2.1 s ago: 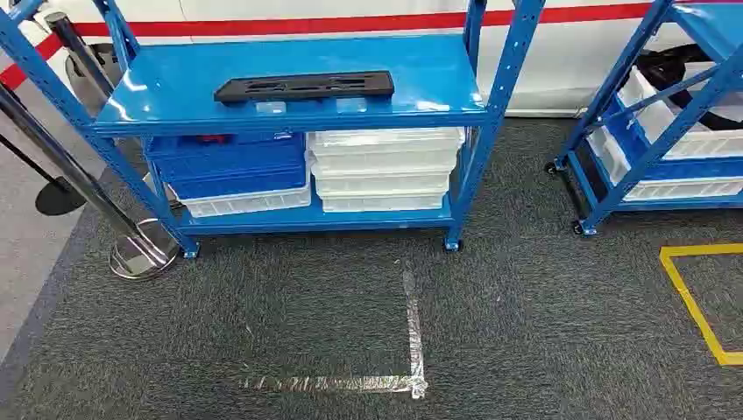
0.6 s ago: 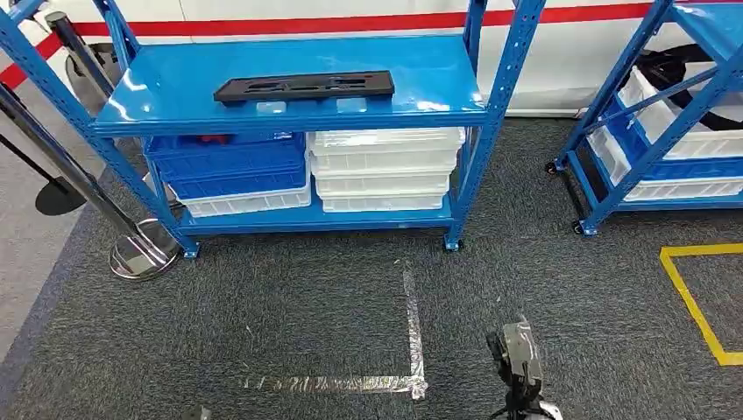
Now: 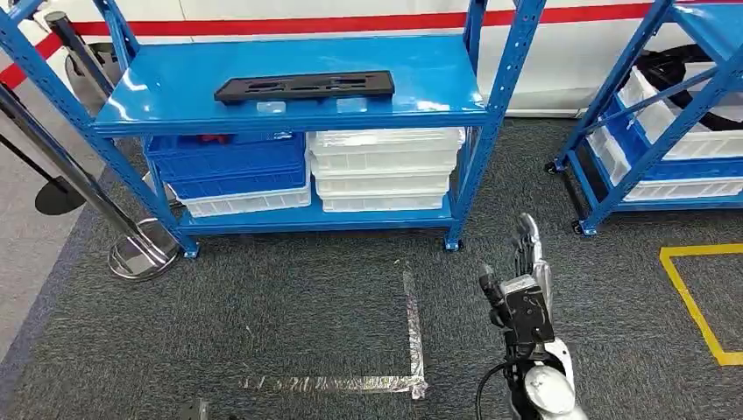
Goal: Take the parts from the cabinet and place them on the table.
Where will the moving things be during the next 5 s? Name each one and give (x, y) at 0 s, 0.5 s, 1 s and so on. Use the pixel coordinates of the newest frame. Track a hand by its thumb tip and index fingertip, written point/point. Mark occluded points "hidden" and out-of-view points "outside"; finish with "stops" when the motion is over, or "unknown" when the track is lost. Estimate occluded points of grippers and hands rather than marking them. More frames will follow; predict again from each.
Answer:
black plastic license plate holder: (305, 86) (305, 86) (310, 87) (314, 88) (312, 88) (312, 88) (306, 93) (310, 94) (333, 94) (361, 94) (395, 99)
right robot hand: (485, 271)/(524, 215) (536, 265)/(541, 175) (535, 282)/(524, 180) (534, 300)/(506, 185) (533, 303)/(503, 184) (530, 302)/(498, 184) (506, 304)/(476, 187) (488, 303)/(462, 187) (485, 300)/(459, 185) (489, 297)/(460, 182) (489, 303)/(459, 190)

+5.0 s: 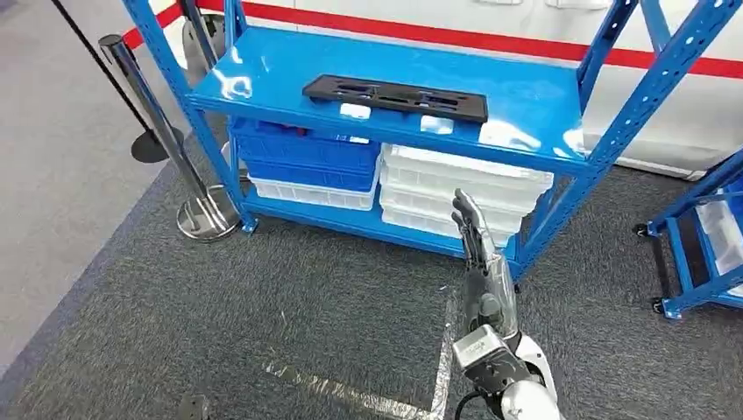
black plastic license plate holder: (395, 99) (423, 104) (429, 116) (435, 128) (437, 138) (437, 155) (446, 174) (435, 184) (413, 188) (407, 196) (409, 201)
right robot hand: (489, 303)/(459, 190) (493, 306)/(461, 191) (495, 307)/(460, 193) (497, 308)/(460, 194) (501, 309)/(466, 195) (508, 313)/(477, 192) (508, 319)/(473, 192) (517, 306)/(478, 181) (523, 300)/(486, 178) (525, 294)/(483, 179) (522, 292)/(476, 177)

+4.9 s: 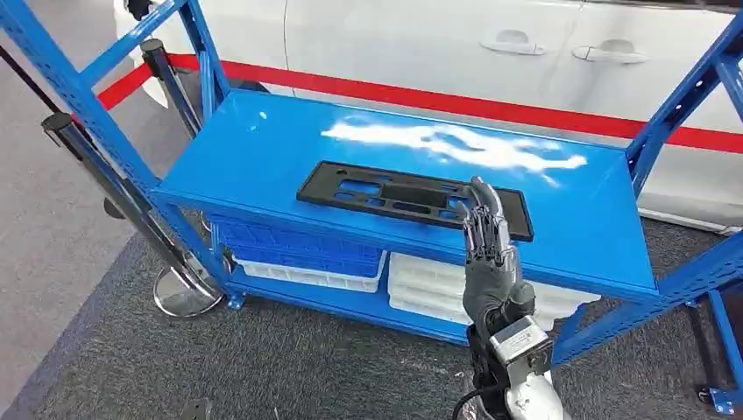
black plastic license plate holder: (414, 200) (388, 208) (391, 223) (375, 235) (379, 239) (369, 240) (376, 243) (375, 243) (373, 236) (373, 231) (362, 218)
right robot hand: (522, 292)/(476, 178) (519, 289)/(474, 176) (521, 292)/(474, 178) (480, 281)/(447, 172) (376, 254)/(374, 151) (324, 256)/(311, 164) (318, 266)/(303, 200) (329, 265)/(317, 205) (347, 257)/(337, 201) (359, 248)/(354, 210) (359, 242)/(354, 210)

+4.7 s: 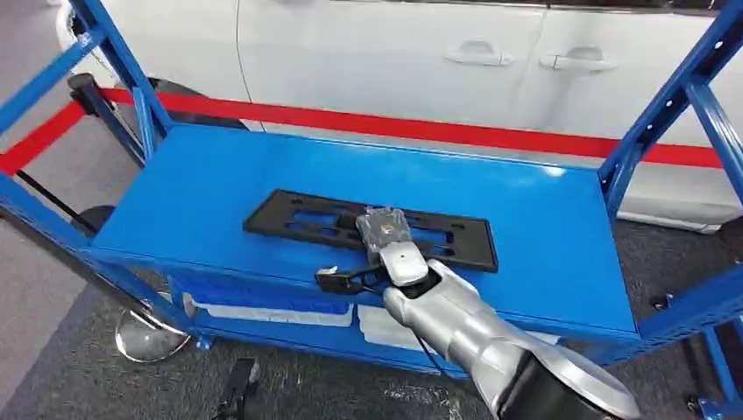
black plastic license plate holder: (373, 230) (355, 209) (337, 189) (394, 193) (461, 208) (479, 215) (458, 207) (434, 197) stops
right robot hand: (362, 245)/(359, 217) (356, 240)/(351, 205) (351, 236)/(344, 194) (386, 263)/(396, 230) (424, 298)/(446, 275) (443, 312)/(465, 288) (428, 301)/(453, 278) (409, 289)/(437, 266) (407, 285)/(435, 263) (405, 281)/(433, 259) (402, 280)/(431, 259)

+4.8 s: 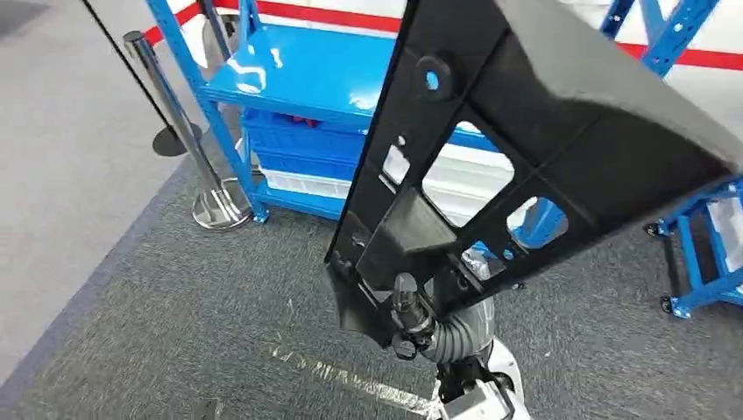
black plastic license plate holder: (430, 195) (426, 197) (422, 198) (421, 203) (420, 207) (414, 203) (419, 210) (433, 223) (442, 226) (447, 222) (446, 221)
right robot hand: (404, 278)/(432, 258) (400, 281)/(429, 260) (395, 284)/(426, 263) (393, 290)/(424, 268) (394, 293)/(424, 269) (391, 282)/(421, 261) (398, 285)/(427, 265) (411, 298)/(440, 278) (417, 302)/(446, 282) stops

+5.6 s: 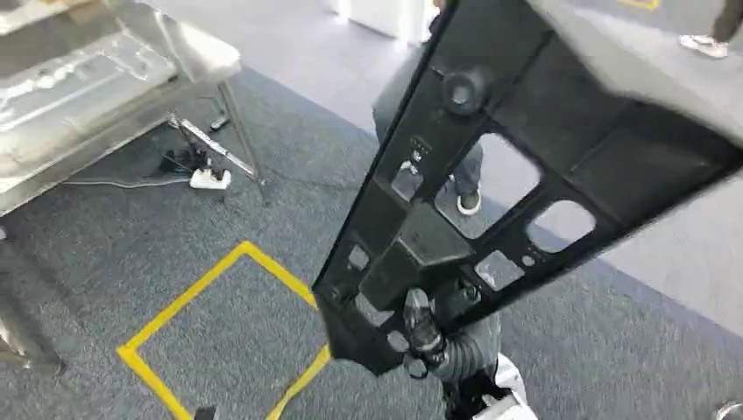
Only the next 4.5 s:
black plastic license plate holder: (439, 219) (444, 221) (446, 222) (445, 221) (450, 224) (453, 221) (456, 217) stops
right robot hand: (416, 294)/(445, 274) (418, 294)/(447, 274) (419, 294)/(448, 274) (418, 294)/(448, 274) (424, 298)/(454, 278) (428, 295)/(457, 274) (432, 291)/(461, 270) (437, 289)/(466, 268) stops

